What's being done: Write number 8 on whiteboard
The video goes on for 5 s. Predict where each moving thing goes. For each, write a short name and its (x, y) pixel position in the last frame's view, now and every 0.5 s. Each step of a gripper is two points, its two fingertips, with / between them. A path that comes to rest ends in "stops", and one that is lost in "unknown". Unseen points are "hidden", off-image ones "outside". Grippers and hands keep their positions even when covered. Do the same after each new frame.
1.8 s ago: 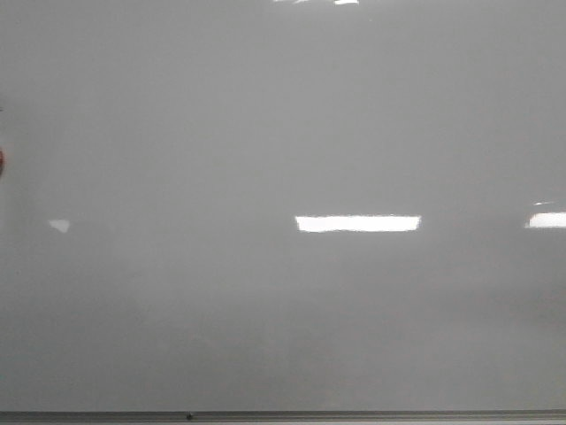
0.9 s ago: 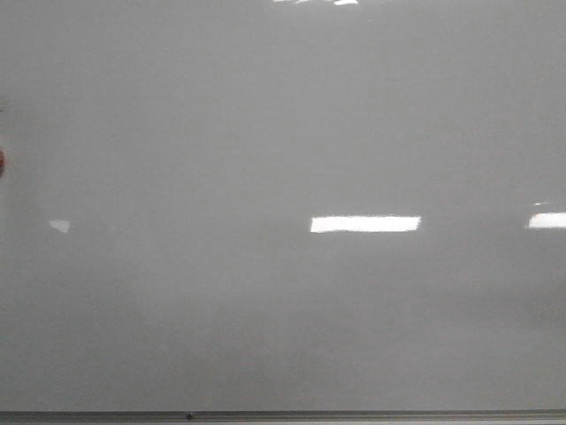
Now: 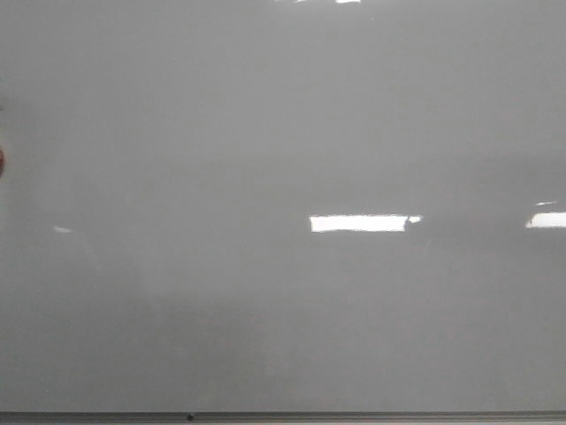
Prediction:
black whiteboard marker with red magnet: (1, 161) (1, 161) (1, 161) (1, 161) hidden hidden (31, 85) (141, 109) (144, 112) (143, 113) (158, 110)
robot's left gripper: outside outside outside outside outside/(32, 217) outside/(3, 217) (15, 180)/(23, 183) (101, 212)/(94, 224) (105, 215)/(97, 228) (106, 215)/(98, 228) (120, 206)/(114, 218)
robot's right gripper: outside outside outside outside outside outside outside outside (185, 67)/(242, 62) (116, 107)/(162, 100) (143, 111)/(163, 106)

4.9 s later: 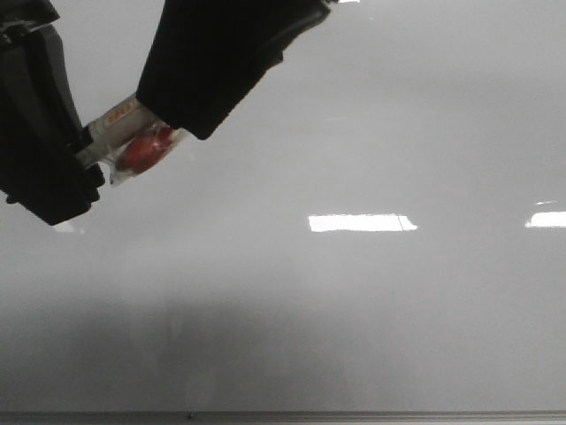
black whiteboard marker with red magnet: (155, 108) (177, 122) (242, 117) (237, 126) (226, 185) (215, 243) (209, 247) (208, 180) (170, 108) (81, 40) (13, 16)
robot's left gripper: (119, 208)/(112, 221) (108, 107)/(100, 166) outside outside outside outside outside outside outside (12, 17)/outside (18, 26)/(5, 63)
robot's right gripper: (142, 111)/(163, 106) (194, 111)/(211, 107) (260, 110)/(276, 106) (245, 125)/(262, 121) (241, 190)/(257, 185) (303, 296)/(318, 287) (233, 259)/(250, 253) (256, 147)/(272, 145) (227, 91)/(238, 80) (101, 32)/(109, 11) outside

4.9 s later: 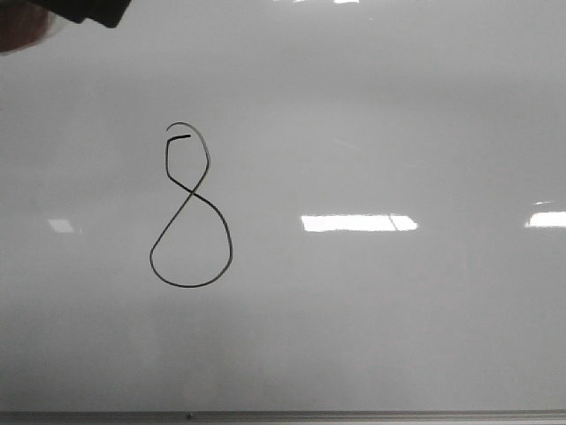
robot's left gripper: (18, 25)/(4, 70) (8, 45)/(2, 63) (4, 51)/(5, 62) outside outside outside outside outside outside outside outside/(3, 190)

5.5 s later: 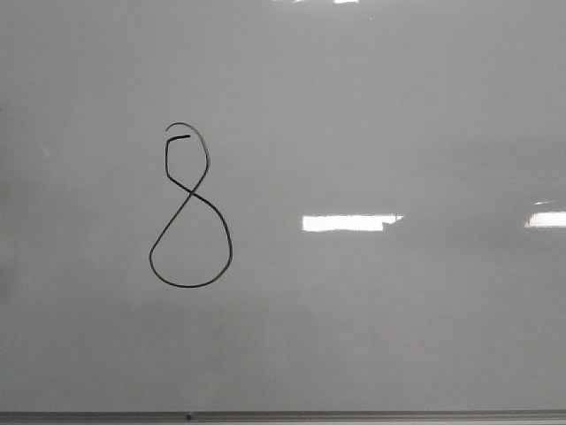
robot's left gripper: outside/(13, 191) outside outside stops

